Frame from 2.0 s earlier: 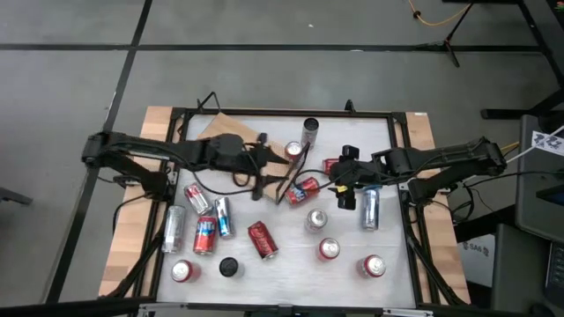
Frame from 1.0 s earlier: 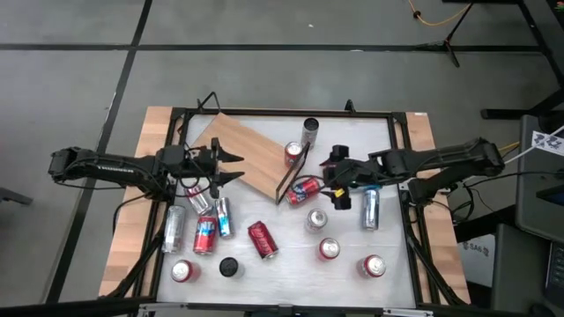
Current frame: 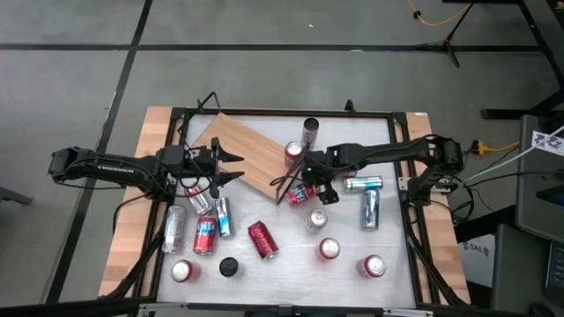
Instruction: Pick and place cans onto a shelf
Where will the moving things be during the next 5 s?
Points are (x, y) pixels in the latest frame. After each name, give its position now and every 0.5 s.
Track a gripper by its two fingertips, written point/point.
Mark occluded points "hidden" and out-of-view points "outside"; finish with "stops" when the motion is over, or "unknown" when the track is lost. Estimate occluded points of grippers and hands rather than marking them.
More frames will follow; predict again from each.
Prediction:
red Fanta can: (302, 191) (302, 191) (301, 192) (302, 193) (306, 190) (312, 185) (305, 174) (291, 152) (284, 130) (278, 116) (273, 113)
robot's left gripper: (244, 160)/(245, 172) (244, 160)/(245, 172) (244, 160)/(245, 172) (245, 160)/(245, 172) (245, 160)/(245, 172) (245, 160)/(245, 172) (243, 156)/(244, 169) (241, 151)/(241, 164) (234, 140)/(235, 154) (237, 132)/(241, 151) (254, 123)/(263, 145)
robot's right gripper: (317, 195)/(311, 175) (316, 198)/(310, 178) (315, 196)/(310, 181) (317, 198)/(313, 183) (321, 195)/(317, 180) (326, 191)/(323, 175) (316, 182)/(314, 164) (298, 164)/(299, 144) (288, 137)/(296, 118) (282, 124)/(294, 107) (274, 124)/(286, 108)

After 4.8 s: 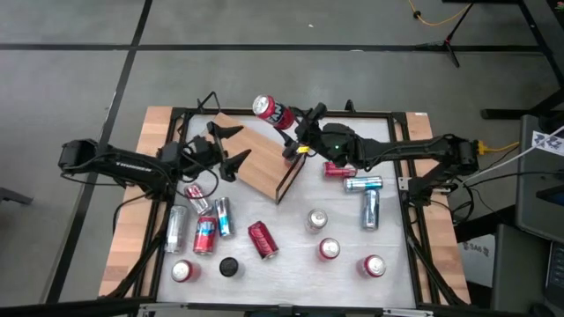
red Fanta can: (274, 113) (272, 113) (273, 112) (272, 113) (272, 114) (270, 116) (269, 117) (266, 121) (260, 125) (255, 129) (258, 148)
robot's left gripper: (244, 126)/(252, 148) (263, 116)/(274, 137) (262, 105)/(274, 124) (262, 102)/(274, 121) (261, 101)/(274, 119) (262, 102)/(274, 120) (264, 104)/(273, 118) (265, 105)/(274, 120) (261, 105)/(270, 120) (253, 116)/(261, 133) (259, 142)/(262, 159)
robot's right gripper: (276, 124)/(288, 108) (274, 123)/(287, 108) (274, 123)/(287, 108) (274, 123)/(287, 108) (273, 126)/(285, 110) (272, 128)/(284, 112) (271, 133)/(281, 116) (270, 135)/(282, 115) (275, 135)/(288, 113) (292, 135)/(304, 112) (300, 131)/(313, 108)

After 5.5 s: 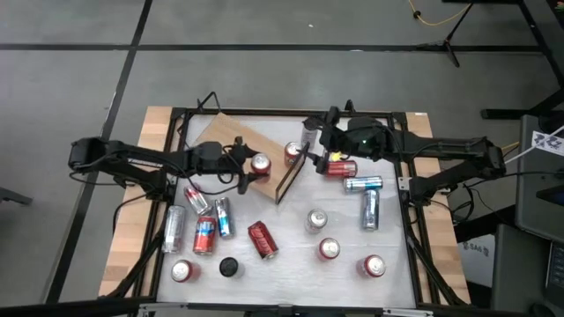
robot's left gripper: (267, 157)/(269, 173) (273, 162)/(275, 178) (273, 162)/(275, 179) (273, 161)/(276, 179) (273, 162)/(276, 179) (273, 159)/(276, 181) (270, 153)/(273, 175) (270, 146)/(272, 169) (270, 164)/(271, 180) (261, 186)/(261, 189) (262, 189)/(262, 189)
robot's right gripper: (296, 150)/(302, 124) (293, 157)/(296, 132) (291, 161)/(294, 136) (291, 161)/(294, 136) (291, 161)/(294, 136) (291, 161)/(294, 136) (291, 161)/(294, 136) (282, 160)/(286, 135) (274, 161)/(278, 137) (274, 156)/(279, 133) (271, 159)/(275, 137)

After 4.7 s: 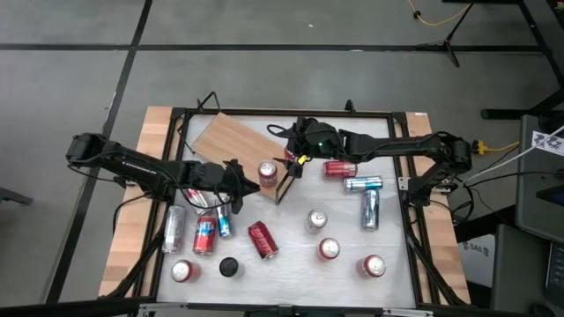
red Fanta can: (268, 173) (268, 173) (268, 172) (269, 171) (270, 169) (272, 168) (275, 168) (276, 167) (276, 167) (280, 166) (281, 167)
robot's left gripper: (260, 187)/(261, 189) (262, 185)/(262, 185) (261, 177)/(261, 177) (260, 170)/(260, 170) (258, 171)/(258, 171) (262, 171)/(262, 171) (267, 171)/(268, 172) (265, 168)/(265, 168) (267, 165)/(267, 165) (271, 164)/(271, 164) (273, 163)/(273, 163)
robot's right gripper: (274, 157)/(278, 134) (271, 160)/(275, 137) (271, 162)/(275, 140) (271, 162)/(275, 140) (275, 157)/(279, 134) (296, 148)/(302, 124) (302, 147)/(308, 123) stops

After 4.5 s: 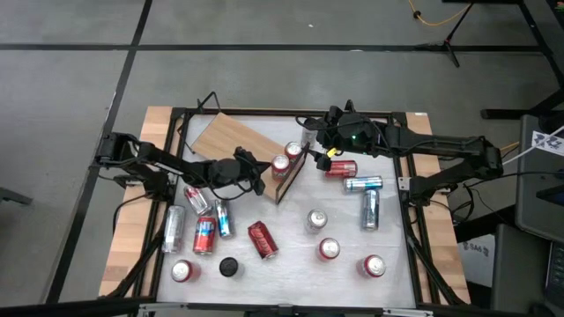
robot's left gripper: (271, 164)/(271, 164) (273, 163)/(273, 163) (272, 162)/(272, 162) (270, 175)/(270, 175) (271, 179)/(271, 179) (272, 178)/(272, 178) (276, 180)/(276, 180) (279, 177)/(279, 177) (280, 178)/(280, 178) (276, 174)/(276, 174) (267, 161)/(267, 161)
robot's right gripper: (302, 147)/(308, 123) (302, 147)/(308, 123) (302, 147)/(308, 123) (302, 148)/(308, 124) (302, 148)/(308, 124) (302, 148)/(308, 124) (302, 148)/(308, 124) (302, 148)/(308, 124) (302, 148)/(308, 124) (307, 137)/(316, 114) (318, 121)/(327, 99)

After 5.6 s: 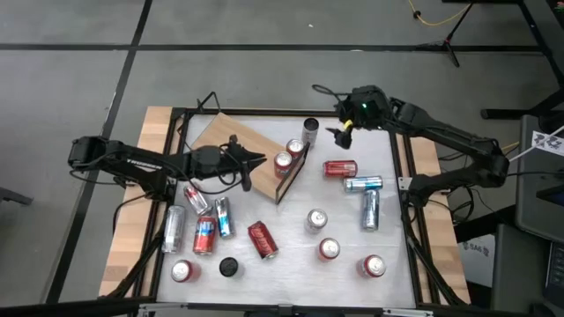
robot's right gripper: (326, 129)/(334, 108) (325, 166)/(327, 142) (325, 209)/(322, 185) (323, 224)/(322, 199) (326, 240)/(324, 214) (336, 257)/(335, 231) (331, 260)/(332, 234) (327, 263)/(330, 237) stops

